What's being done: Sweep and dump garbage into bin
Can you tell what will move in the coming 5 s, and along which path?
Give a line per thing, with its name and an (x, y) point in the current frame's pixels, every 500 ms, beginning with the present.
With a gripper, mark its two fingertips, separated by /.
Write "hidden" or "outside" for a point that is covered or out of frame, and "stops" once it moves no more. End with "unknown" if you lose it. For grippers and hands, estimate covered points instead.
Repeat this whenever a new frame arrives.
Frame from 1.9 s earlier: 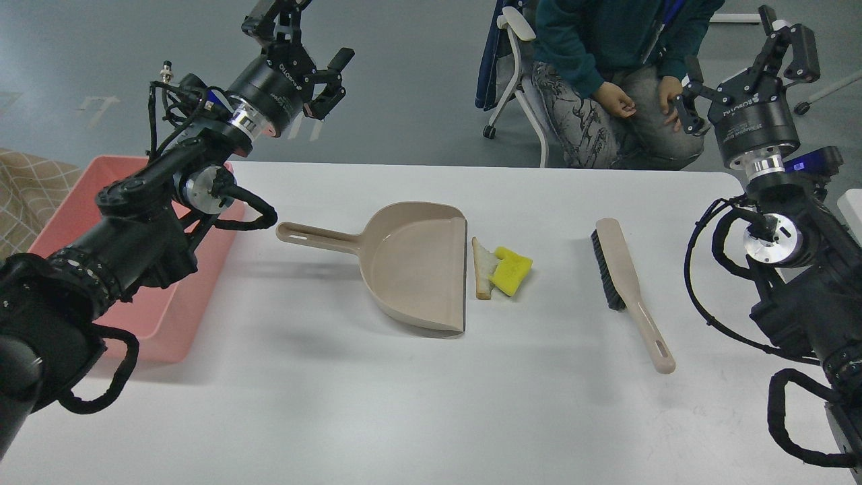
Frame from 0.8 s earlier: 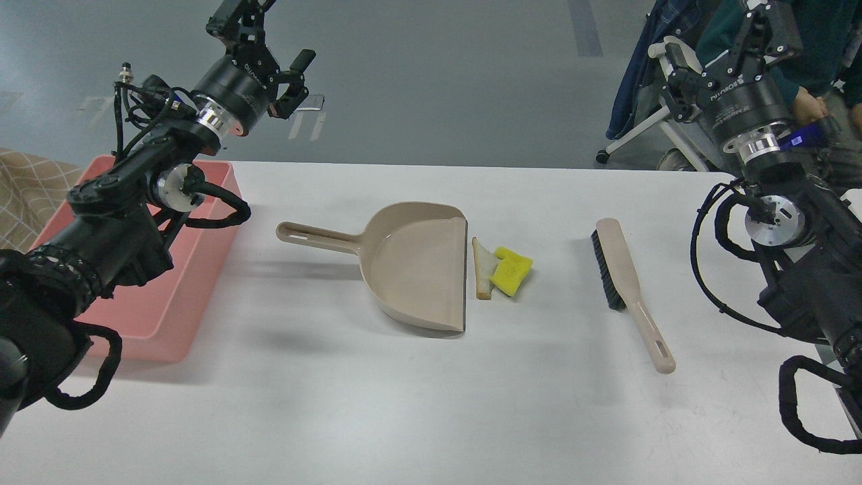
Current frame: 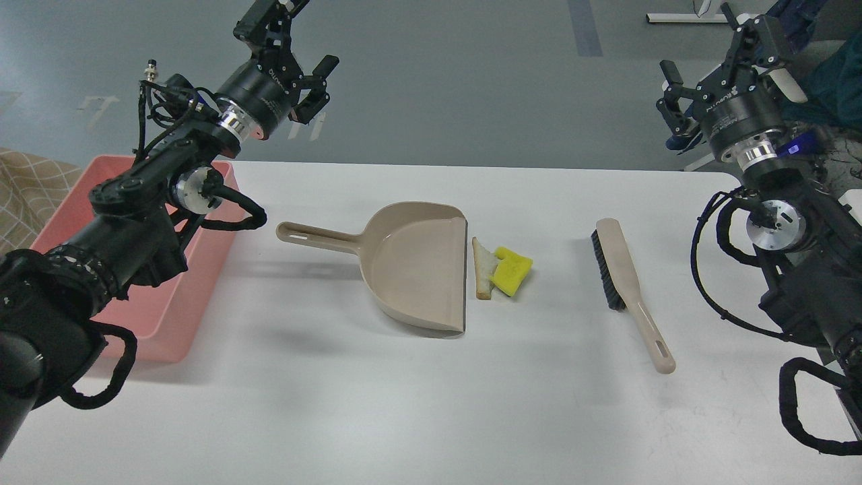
robot's left gripper: outside/(330, 56) outside/(351, 44) outside/(359, 34) outside/(313, 38) (279, 96)/(283, 146) (342, 228)/(329, 257) (340, 233)/(324, 263) (320, 229)/(302, 259) (335, 223)/(317, 253) (328, 221)/(311, 247) (327, 217)/(315, 236)
robot's right gripper: (729, 6)/(669, 58) (720, 6)/(661, 58) (703, 16)/(648, 68) (705, 12)/(650, 64) (704, 15)/(650, 68) (703, 20)/(650, 72) (707, 18)/(653, 70) (707, 19)/(653, 71) (708, 18)/(654, 70) (701, 21)/(648, 73) (698, 21)/(646, 73)

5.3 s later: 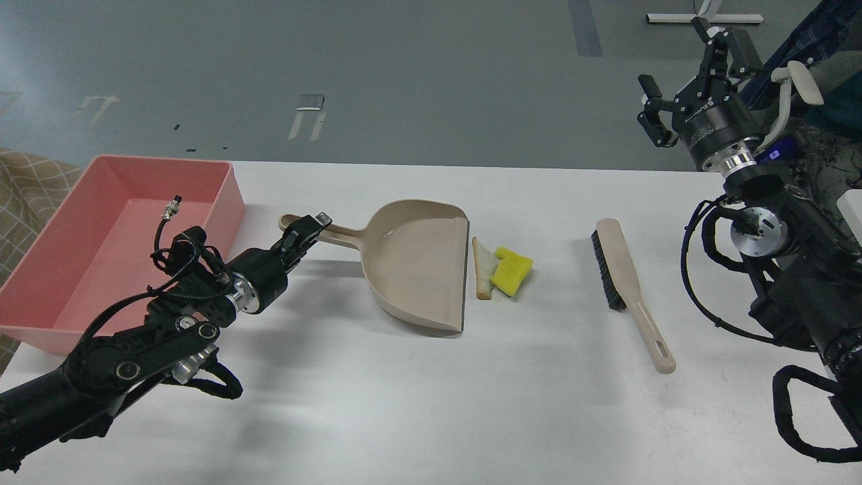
robot's left gripper: (325, 220)/(318, 231) (327, 228)/(327, 228) (325, 216)/(325, 216) (323, 213)/(323, 213) (329, 213)/(329, 213) stops
robot's right gripper: (698, 21)/(646, 73) (700, 20)/(648, 72) (724, 7)/(674, 64) (747, 75)/(744, 127) (743, 252)/(784, 269) (687, 299)/(730, 308) (657, 313)/(689, 319) (642, 323)/(672, 328) (623, 327)/(651, 332) (626, 329)/(648, 333) (630, 329)/(642, 331)

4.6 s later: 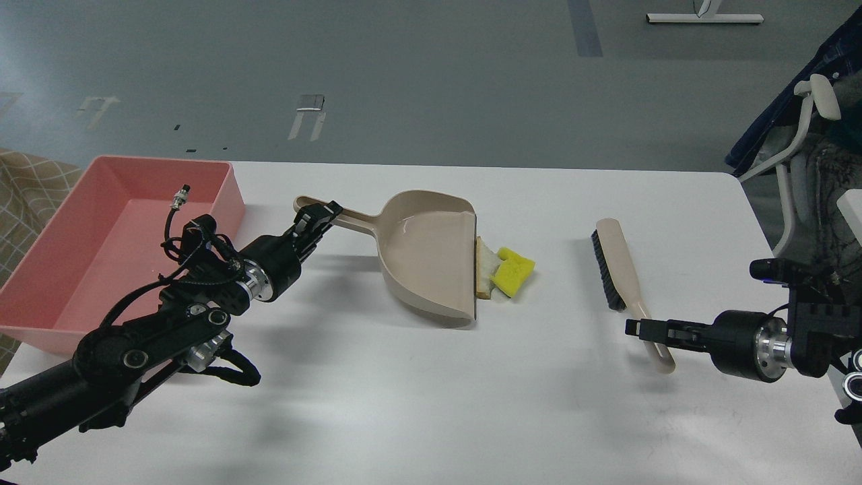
beige hand brush: (626, 284) (618, 286) (611, 282) (603, 279) (553, 279) (484, 267) (466, 244) (529, 243) (591, 241) (579, 271) (563, 280)
yellow and green sponge: (515, 271) (515, 271) (516, 271) (517, 271) (509, 276) (489, 267) (481, 260) stops
piece of bread: (486, 268) (486, 268) (489, 268) (491, 268) (492, 268) (497, 269) stops
robot's right gripper: (626, 329)/(648, 333) (635, 331)/(636, 331) (637, 327)/(637, 327) (625, 324)/(625, 324) (573, 322)/(573, 322) (496, 313)/(496, 313) (475, 285)/(475, 285) (535, 269)/(535, 269) (617, 284)/(617, 284) (594, 321)/(594, 321) (573, 323)/(573, 323)

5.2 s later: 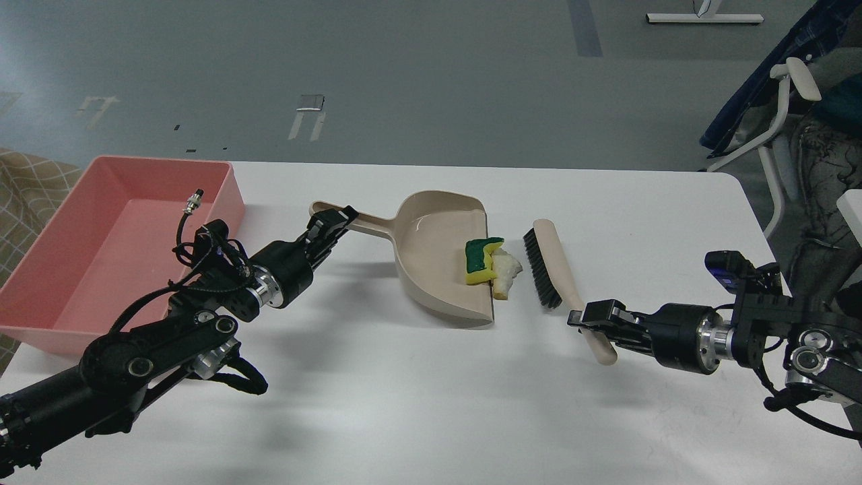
beige dustpan: (432, 251) (431, 251) (430, 251) (430, 251) (429, 245) (427, 232) (400, 196) (334, 143) (236, 136) (109, 139) (54, 179)
beige hand brush: (562, 282) (535, 283) (484, 271) (464, 248) (495, 221) (590, 216) (628, 236) (624, 253) (619, 260) (616, 261) (612, 263)
yellow and green sponge: (482, 261) (481, 261) (431, 245) (424, 247) (423, 242) (418, 234) (388, 198) (318, 144) (222, 136) (102, 140) (38, 178)
piece of bread: (504, 272) (501, 272) (469, 267) (451, 269) (446, 261) (445, 246) (418, 208) (353, 154) (260, 145) (143, 142) (81, 179)
robot's left gripper: (350, 216)/(350, 216) (350, 217)/(350, 217) (349, 216)/(349, 216) (348, 216)/(348, 216) (348, 216)/(348, 216) (339, 207)/(339, 207) (316, 179)/(316, 179) (213, 120)/(213, 120) (103, 115)/(103, 115) outside outside
robot's right gripper: (574, 323)/(574, 323) (544, 324)/(544, 324) (483, 320)/(483, 320) (457, 303)/(457, 303) (485, 266)/(485, 266) (595, 262)/(595, 262) (630, 297)/(630, 297) (623, 307)/(623, 307) (617, 312)/(617, 312) stops

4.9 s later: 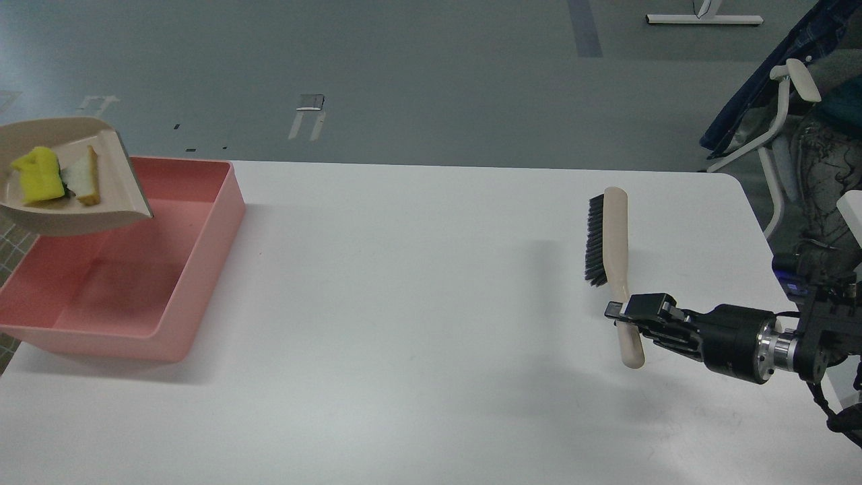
beige dustpan: (55, 176) (46, 199) (22, 191) (23, 194) (23, 197) (28, 90) (115, 24) (265, 87) (322, 151) (379, 215) (396, 247)
yellow and green sponge: (39, 175) (32, 198) (23, 193) (129, 239) (181, 259) (179, 256) (179, 256) (179, 256) (179, 256) (179, 256) hidden
piece of bread: (82, 176) (74, 202) (66, 197) (140, 226) (181, 239) (182, 238) (182, 238) (182, 238) hidden hidden hidden
robot's left gripper: outside outside outside outside outside outside outside (148, 48)/(148, 48) (275, 108)/(275, 108) (316, 163)/(316, 163) (317, 196)/(317, 196)

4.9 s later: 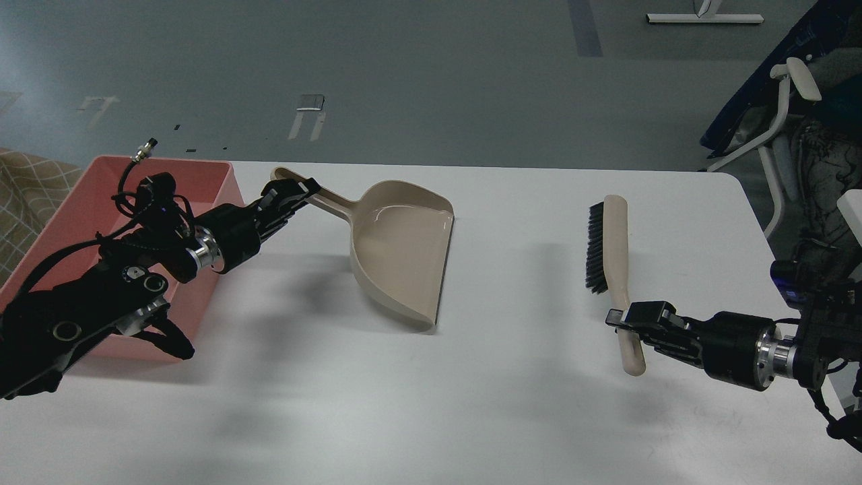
beige dustpan: (392, 245) (416, 257) (428, 261) (427, 261) (425, 264) stops
beige hand brush: (613, 271) (613, 273) (613, 273) (613, 275) (613, 277) (613, 278) (613, 278) (614, 281) (617, 287) (630, 299) (631, 304)
robot's left gripper: (312, 191)/(312, 191) (337, 209)/(337, 209) (348, 218)/(348, 218) (348, 209)/(339, 225) (349, 203)/(331, 236) (345, 221)/(326, 253) (330, 233)/(310, 265) (290, 234)/(270, 265) (244, 89)/(239, 133) (246, 59)/(243, 106) (251, 60)/(248, 107)
robot's right gripper: (612, 323)/(612, 323) (612, 326)/(612, 326) (612, 326)/(612, 326) (612, 326)/(612, 326) (612, 328)/(612, 328) (612, 329)/(612, 329) (611, 328)/(611, 328) (611, 328)/(611, 328) (617, 338)/(617, 338) (633, 351)/(633, 351) (633, 354)/(637, 357)

